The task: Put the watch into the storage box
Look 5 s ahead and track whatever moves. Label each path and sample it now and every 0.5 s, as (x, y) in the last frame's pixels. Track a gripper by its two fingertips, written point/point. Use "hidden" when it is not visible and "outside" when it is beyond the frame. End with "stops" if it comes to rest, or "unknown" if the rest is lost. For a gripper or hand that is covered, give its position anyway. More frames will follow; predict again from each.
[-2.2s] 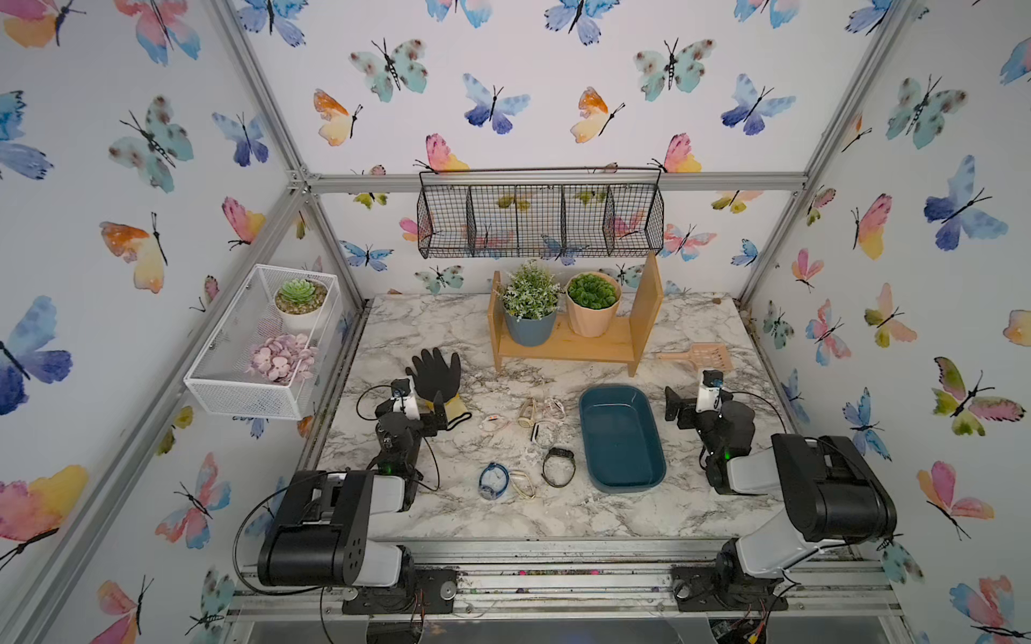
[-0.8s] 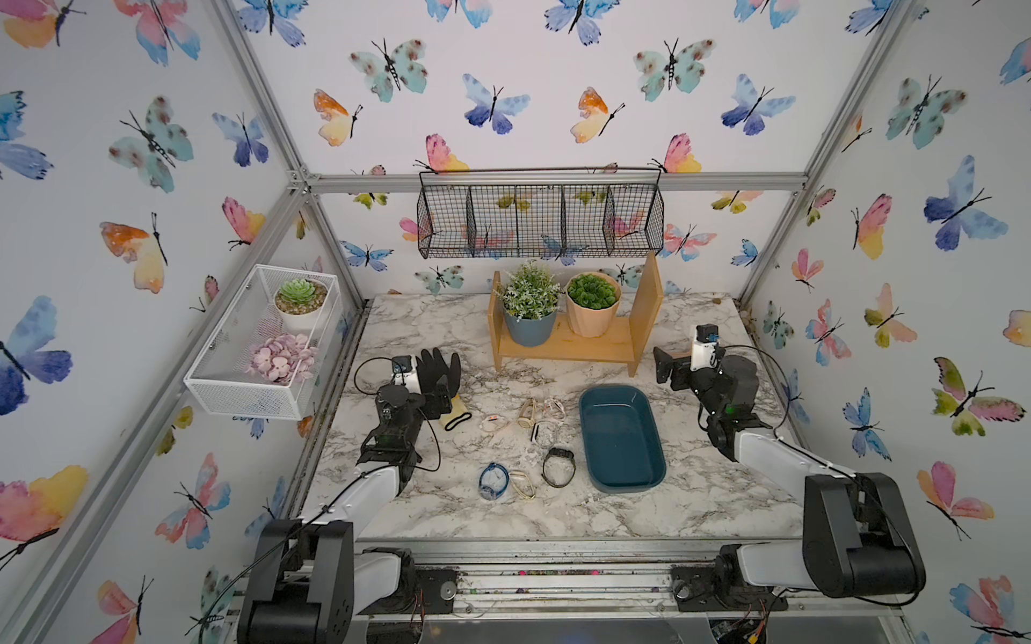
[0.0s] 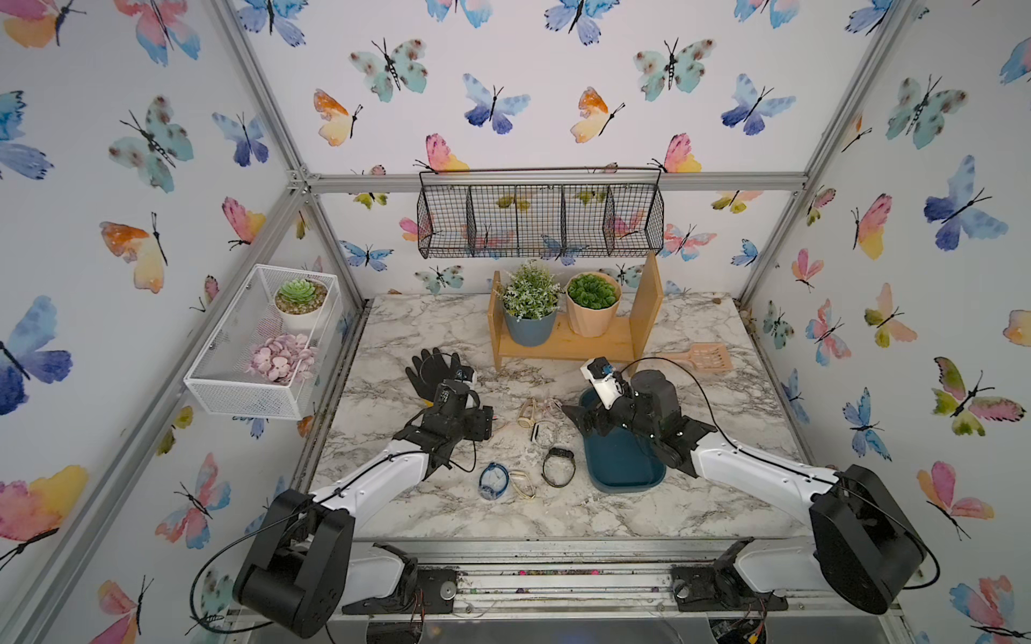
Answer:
thin pale pink watch: (495, 423) (495, 423) (495, 423) (502, 420) (519, 411) (549, 407) (595, 409) (604, 416) (601, 425) stops
robot's left gripper: (462, 409)/(491, 413) (472, 424)/(493, 426) (475, 430)/(494, 430) (478, 430)/(488, 430) (485, 426)/(486, 426) (550, 397)/(552, 397) (580, 405)/(582, 406) (594, 415)/(598, 417) (592, 410)/(605, 416) (581, 401)/(595, 408) (517, 385)/(532, 388)
robot's right gripper: (564, 407)/(590, 381) (563, 413)/(589, 386) (563, 413)/(589, 386) (563, 413)/(588, 386) (563, 413)/(588, 387) (579, 402)/(612, 380) (617, 380)/(657, 370) (617, 386)/(654, 378) (614, 394)/(649, 385) (609, 396)/(640, 386) (569, 390)/(593, 377)

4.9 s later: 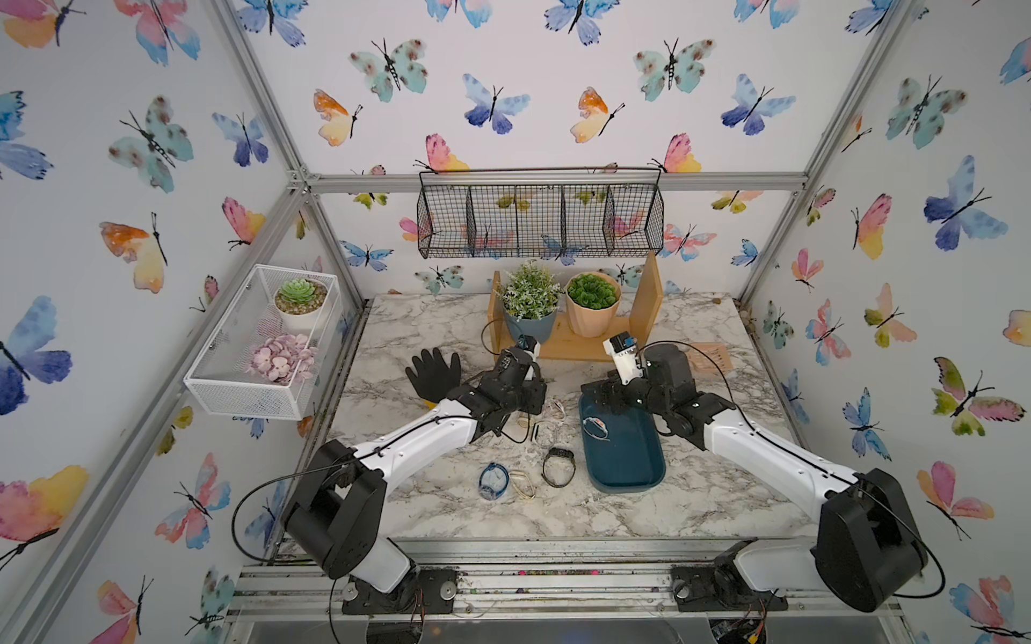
beige square-faced watch: (530, 412) (530, 412) (530, 412) (530, 412) (530, 412) (527, 413) (525, 410) (531, 402) (554, 403) (582, 411) (607, 418)
robot's left gripper: (531, 384)/(546, 388) (472, 397)/(487, 398) (474, 409)/(488, 410) (475, 409)/(490, 410) (475, 409)/(490, 410) (475, 409)/(490, 410) (475, 406)/(490, 407) (494, 403)/(509, 407) (520, 411)/(534, 418) (530, 419)/(543, 427) (536, 420)/(550, 429)
robot's right gripper: (581, 389)/(606, 376) (531, 406)/(551, 393) (524, 408)/(540, 399) (523, 412)/(536, 405) (523, 414)/(533, 409) (525, 414)/(527, 413) (522, 410)/(523, 409) (528, 392)/(529, 391) (559, 405)/(560, 404) (588, 400)/(590, 399) (611, 416)/(613, 415)

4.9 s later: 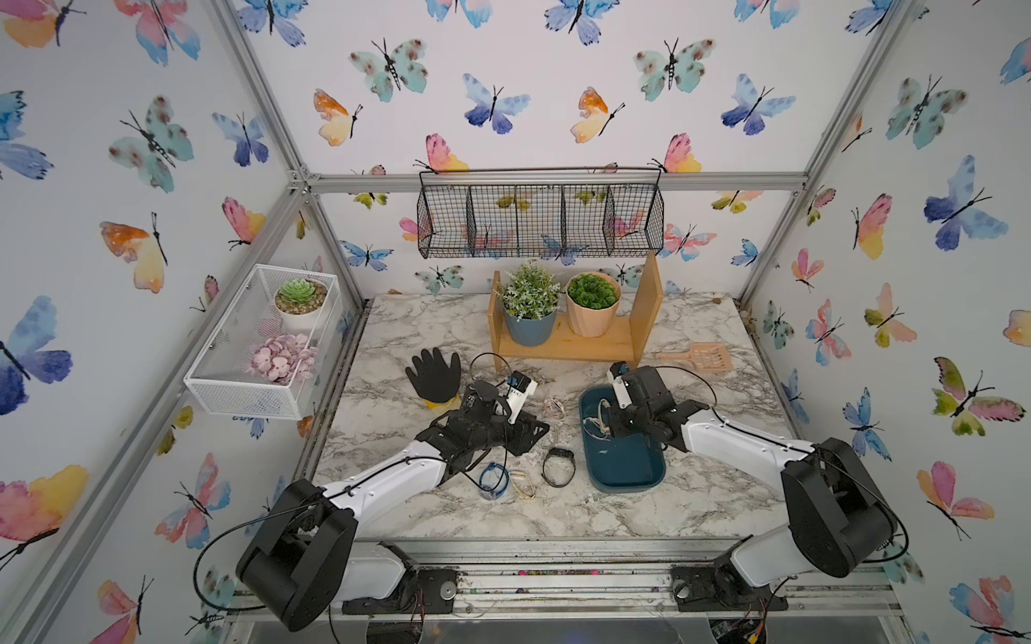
robot's left gripper: (536, 419)/(549, 428) (538, 416)/(552, 425) (538, 417)/(552, 427) (538, 419)/(552, 429) (539, 410)/(554, 417) (534, 404)/(549, 408) (536, 403)/(550, 407) (537, 404)/(546, 406) (540, 400)/(545, 401) (541, 403)/(543, 403) (548, 396)/(549, 396)
robot's right gripper: (610, 415)/(611, 414) (619, 418)/(620, 418) (619, 424)/(622, 423) (609, 419)/(627, 415) (602, 398)/(621, 392) (590, 385)/(608, 377) (580, 389)/(598, 380) stops

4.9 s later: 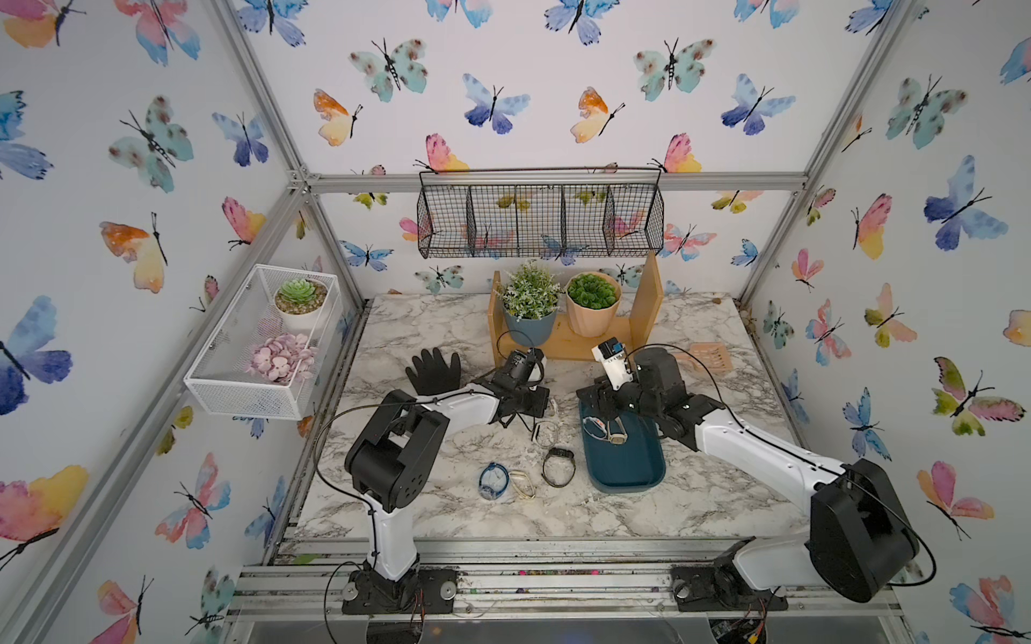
rose gold watch: (551, 409) (585, 409) (604, 413) (621, 418) stops
robot's left gripper: (542, 400)/(544, 401) (582, 396)/(584, 396) (604, 399)/(606, 399) (623, 406)/(625, 406) (625, 409)/(629, 411) (620, 405)/(631, 411) (565, 363)/(578, 367) (511, 376)/(524, 378) (490, 393)/(504, 393) stops
robot's right gripper: (577, 394)/(594, 383) (589, 391)/(610, 382) (625, 388)/(649, 386) (636, 390)/(660, 390) (636, 397)/(661, 397) (630, 396)/(653, 394) (599, 401)/(617, 393) (545, 414)/(562, 400) (537, 424)/(552, 410) (540, 428)/(552, 414) (544, 429)/(551, 422)

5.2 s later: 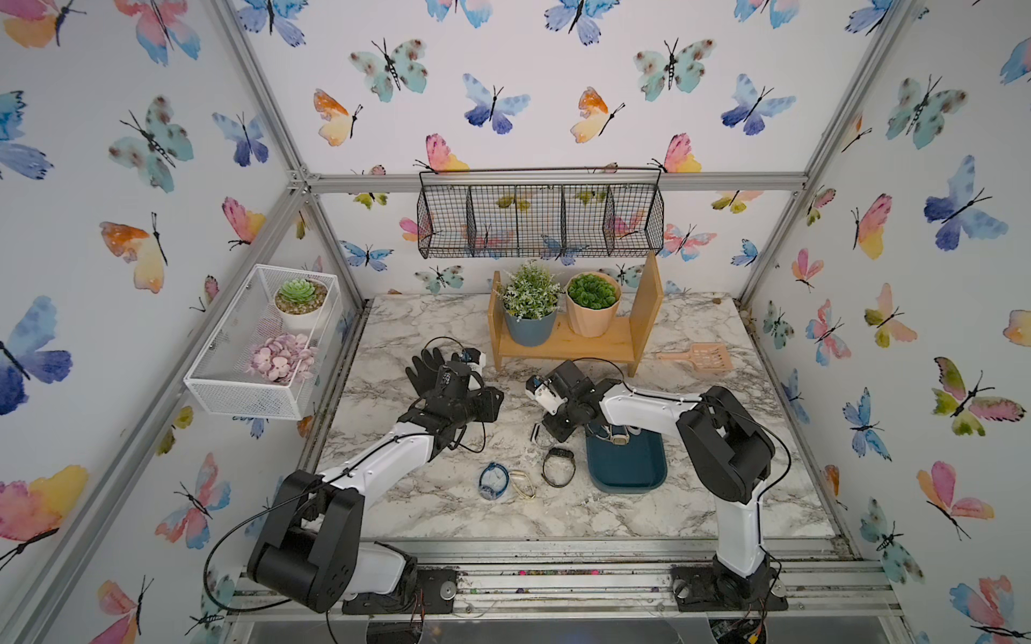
white strap watch: (543, 433) (539, 424) (560, 405) (594, 402) (608, 407) (607, 410) (606, 412) (606, 414) hidden (606, 414) (606, 414)
robot's left gripper: (489, 395)/(503, 395) (493, 397)/(506, 398) (533, 398)/(545, 404) (552, 407)/(564, 414) (563, 415)/(575, 423) (564, 415)/(576, 423) (563, 413)/(575, 421) (543, 404)/(556, 410) (492, 400)/(507, 401) (464, 414)/(478, 411) (458, 412)/(473, 409)
robot's right gripper: (545, 428)/(549, 424) (542, 421)/(544, 420) (561, 395)/(562, 394) (603, 396)/(605, 396) (620, 405)/(622, 404) (618, 409)/(619, 409) (612, 409)/(623, 407) (606, 397)/(620, 394) (549, 420)/(560, 410) (512, 465)/(519, 450) (496, 472)/(502, 458)

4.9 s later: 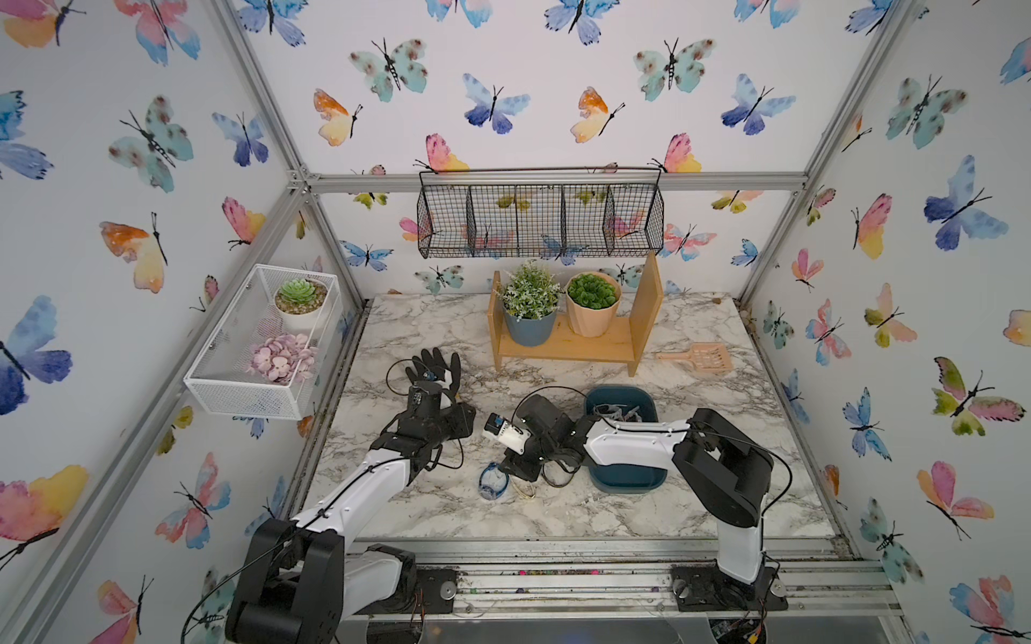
blue watch: (495, 481) (495, 481) (493, 474) (491, 466) (532, 438) (582, 429) (609, 427) (608, 430) (605, 434) stops
robot's left gripper: (459, 413)/(474, 410) (454, 411)/(469, 408) (456, 415)/(470, 411) (458, 415)/(473, 411) (497, 407)/(512, 409) (531, 413)/(544, 418) (539, 411)/(553, 418) (539, 413)/(552, 420) (533, 409)/(547, 416) (530, 407)/(544, 413) (507, 398)/(522, 401)
robot's right gripper: (499, 471)/(505, 456) (488, 473)/(492, 461) (488, 471)/(490, 467) (493, 459)/(494, 456) (538, 425)/(540, 423) (600, 401)/(602, 400) (624, 427)/(626, 426) (623, 434)/(625, 433) (612, 433)/(616, 432) (607, 435)/(621, 432) (587, 426)/(604, 418)

